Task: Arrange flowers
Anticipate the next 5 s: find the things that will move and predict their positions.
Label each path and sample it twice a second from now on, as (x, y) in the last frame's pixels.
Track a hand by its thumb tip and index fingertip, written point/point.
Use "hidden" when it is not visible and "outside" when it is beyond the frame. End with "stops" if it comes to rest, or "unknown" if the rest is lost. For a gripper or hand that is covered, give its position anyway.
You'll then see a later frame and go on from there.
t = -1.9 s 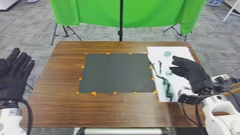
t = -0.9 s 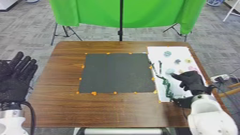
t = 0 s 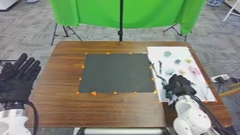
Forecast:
green leafy sprig: (168, 89) (159, 85) (129, 84) (102, 84) (94, 82) (99, 80) (111, 78) (112, 76) (111, 75) stops
left hand: (8, 63)/(25, 54) (3, 67)/(20, 58) (1, 70)/(18, 61) (4, 69)/(22, 60) (8, 66)/(25, 57) (2, 64)/(21, 57) (3, 70)/(20, 61) (5, 70)/(21, 62) (6, 69)/(23, 61) (12, 69)/(28, 62) (13, 71)/(30, 63)
right hand: (165, 87)/(170, 83) (158, 79)/(162, 77) (129, 74)/(132, 72) (102, 75)/(105, 73) (95, 77)/(98, 73) (99, 75)/(102, 72) (107, 75)/(111, 72) (107, 73)/(111, 70) (105, 72)/(109, 69) (103, 72)/(108, 69) (105, 75)/(111, 70)

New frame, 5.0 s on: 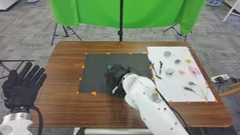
green leafy sprig: (111, 75) (101, 82) (95, 85) stops
olive branched sprig: (196, 90) (196, 90) (196, 90) (196, 90) hidden (196, 90) (196, 91) (179, 90) (150, 88) (122, 86) (116, 85)
left hand: (13, 71)/(30, 63) (16, 70)/(33, 63) (19, 69)/(36, 62) (19, 71)/(35, 63) (12, 73)/(28, 65) (8, 76)/(25, 67) (11, 77)/(28, 68) (15, 76)/(31, 68) (20, 74)/(36, 68) (24, 72)/(40, 67) (24, 76)/(40, 70)
right hand: (105, 75)/(111, 70) (95, 84)/(100, 78) (88, 88)/(94, 81) (93, 81)/(99, 77) (147, 63)/(152, 58) (192, 78)/(203, 74) (195, 87)/(200, 84) (179, 89)/(182, 86) (151, 86)/(155, 83) (123, 83)/(127, 80) (125, 78)/(131, 74)

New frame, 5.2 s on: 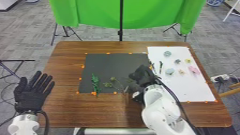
olive branched sprig: (116, 85) (114, 85) (111, 84) stops
dark forked stem: (156, 70) (156, 70) (156, 70) (156, 70) (156, 70) (156, 70) (155, 74) (147, 77) (139, 81) (134, 83) (134, 83)
light blue flower: (170, 71) (170, 71) (170, 71) hidden hidden hidden hidden hidden hidden (171, 77) hidden
right hand: (129, 76)/(136, 71) (120, 85)/(124, 85) (129, 75)/(134, 76) (152, 62)/(158, 61) (159, 62)/(164, 59) (157, 65)/(160, 62) (156, 67)/(159, 66) (149, 70)/(153, 69) (143, 73)/(147, 72) (142, 72)/(147, 70) (149, 66)/(157, 63)

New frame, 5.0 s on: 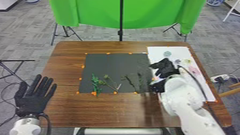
light blue flower: hidden (171, 77) (171, 77) hidden hidden hidden hidden hidden (90, 84) stops
left hand: (23, 82)/(39, 75) (25, 82)/(40, 74) (29, 82)/(44, 75) (29, 83)/(44, 76) (27, 82)/(42, 76) (31, 78)/(45, 72) (32, 78)/(46, 72) (33, 78)/(47, 73) (30, 80)/(44, 74) (25, 81)/(40, 75) (25, 79)/(40, 72)
right hand: (149, 66)/(157, 63) (168, 75)/(170, 66) (169, 81)/(169, 74) (151, 77)/(151, 73) (106, 71)/(104, 67) (79, 77)/(76, 72) (83, 80)/(80, 74) (83, 80)/(80, 74) (91, 73)/(93, 59) (172, 58)/(177, 48) (179, 67)/(183, 60)

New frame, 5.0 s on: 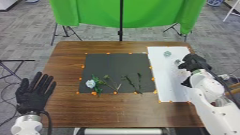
small peach flower: (182, 72) (157, 67) (132, 63) (104, 63) (94, 69) (96, 73) stops
pink flower: hidden hidden (194, 70) (194, 70) (194, 70) (194, 70) hidden hidden hidden hidden (129, 60)
left hand: (25, 79)/(40, 72) (26, 80)/(41, 73) (27, 80)/(41, 74) (31, 75)/(46, 69) (35, 72)/(49, 66) (36, 73)/(49, 67) (34, 75)/(47, 69) (31, 76)/(44, 70) (27, 78)/(42, 71) (28, 79)/(42, 73) (29, 80)/(44, 74)
right hand: (179, 67)/(183, 60) (155, 65)/(159, 59) (132, 62)/(134, 57) (105, 64)/(104, 59) (95, 69)/(92, 64) (94, 70)/(91, 62) (114, 69)/(113, 61) (150, 70)/(150, 64) (186, 71)/(188, 66) (155, 65)/(154, 60) (127, 61)/(125, 56)

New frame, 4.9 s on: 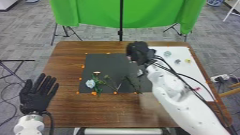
pink flower: (132, 58) (121, 67) (109, 75) (103, 80) stops
small slate blue flower: (178, 62) (178, 62) (178, 62) (178, 62) (178, 62) hidden hidden hidden hidden hidden (114, 79)
left hand: (28, 80)/(43, 74) (31, 78)/(45, 72) (33, 76)/(47, 70) (35, 74)/(49, 69) (31, 77)/(45, 71) (32, 79)/(45, 72) (32, 79)/(46, 73) (33, 79)/(47, 73) stops
right hand: (130, 60)/(127, 55) (118, 67)/(115, 61) (106, 74)/(102, 67) (99, 78)/(95, 69) (147, 57)/(147, 47) (172, 62)/(176, 55) (171, 63)/(174, 59) (133, 70)/(132, 64) (112, 77)/(111, 71) (111, 77)/(113, 69) (134, 60)/(138, 48)

